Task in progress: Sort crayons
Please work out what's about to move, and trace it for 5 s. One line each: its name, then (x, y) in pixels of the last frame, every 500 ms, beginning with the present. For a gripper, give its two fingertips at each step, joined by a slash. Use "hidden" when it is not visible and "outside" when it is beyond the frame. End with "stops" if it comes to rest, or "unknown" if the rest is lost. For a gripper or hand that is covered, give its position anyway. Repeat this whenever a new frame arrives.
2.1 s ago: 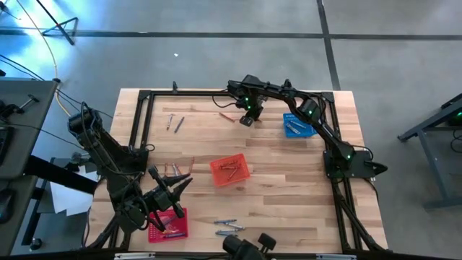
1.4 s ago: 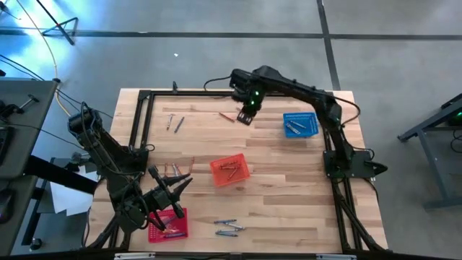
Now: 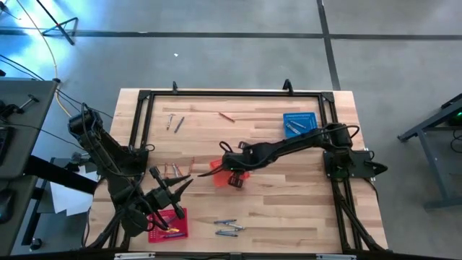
robot's right gripper: (232, 166)/(232, 166) (232, 169)/(232, 169) (231, 172)/(232, 169) (228, 156)/(229, 150) (228, 116)/(231, 112) (229, 118)/(231, 114) (226, 117)/(229, 113) (227, 117)/(230, 113) (227, 116)/(230, 111) (220, 114)/(222, 109) (235, 120)/(236, 115)

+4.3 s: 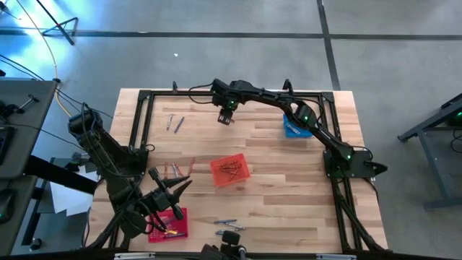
robot's left gripper: (190, 177)/(192, 180) (190, 177)/(191, 179) (190, 176)/(191, 179) (190, 176)/(191, 178) (189, 175)/(191, 178) (189, 175)/(191, 178) (190, 173)/(192, 176) (190, 174)/(192, 176) (194, 172)/(196, 175) (194, 172)/(196, 174) (199, 164)/(200, 166)
robot's right gripper: (225, 114)/(226, 109) (228, 119)/(230, 114) (232, 120)/(232, 115) (222, 117)/(224, 113) (226, 118)/(228, 113) (233, 119)/(234, 115) (234, 121)/(235, 116) (227, 121)/(229, 117) (225, 116)/(226, 112) (225, 117)/(226, 112) (237, 118)/(238, 113)

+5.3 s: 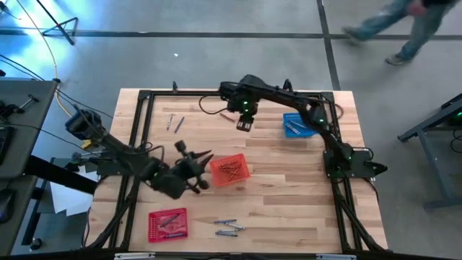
robot's left gripper: (212, 151)/(213, 154) (218, 138)/(218, 141) (221, 120)/(222, 124) (226, 116)/(226, 125) (221, 112)/(220, 120) (221, 109)/(218, 117) (221, 111)/(218, 118) (225, 111)/(221, 118) (225, 115)/(222, 120) (223, 116)/(223, 117) (223, 116)/(223, 116)
robot's right gripper: (248, 122)/(250, 116) (284, 127)/(288, 122) (299, 149)/(303, 144) (300, 150)/(304, 145) (299, 149)/(303, 144) (294, 149)/(298, 144) (292, 148)/(296, 143) stops

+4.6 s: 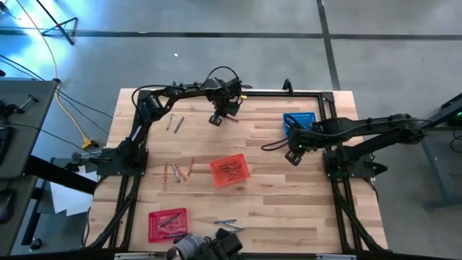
orange crayon: (230, 118) (230, 115) hidden hidden hidden hidden hidden (232, 176) stops
robot's left gripper: (223, 117)/(223, 117) (223, 114)/(223, 114) (230, 113)/(230, 113) (238, 139)/(238, 139) (226, 162)/(226, 162) (228, 173)/(228, 173) (224, 168)/(224, 168) (225, 169)/(225, 171) (225, 167)/(226, 172) (210, 141)/(212, 146) (178, 119)/(181, 122)
robot's right gripper: (290, 147)/(294, 142) (290, 147)/(294, 143) (290, 144)/(294, 139) (290, 140)/(293, 135) (281, 149)/(284, 144) (273, 149)/(276, 144) stops

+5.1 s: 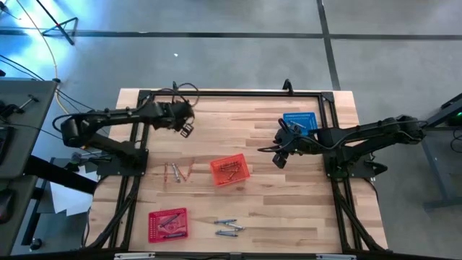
purple crayon: hidden hidden hidden hidden hidden hidden hidden (199, 174) (182, 208) (169, 222) (168, 222)
robot's left gripper: (176, 119)/(180, 122) (177, 121)/(180, 124) (176, 125)/(180, 127) (175, 129)/(178, 131) (176, 131)/(176, 131) (181, 124)/(181, 124) (202, 135)/(202, 135) (197, 175)/(197, 175) (173, 218)/(173, 218) (164, 227)/(164, 227) (164, 228)/(165, 229)

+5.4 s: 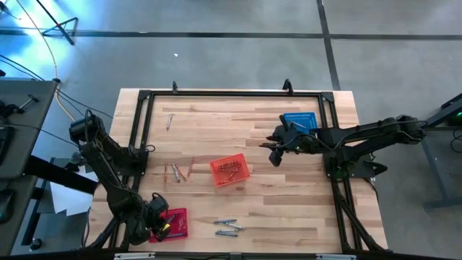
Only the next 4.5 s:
robot's left gripper: (165, 226)/(165, 227) (164, 227)/(165, 228) (167, 228)/(167, 229) (171, 225)/(172, 226) (172, 226)/(173, 227) (173, 227)/(174, 228) (172, 223)/(176, 226) (167, 191)/(173, 195) (185, 141)/(191, 146) (175, 126)/(182, 129)

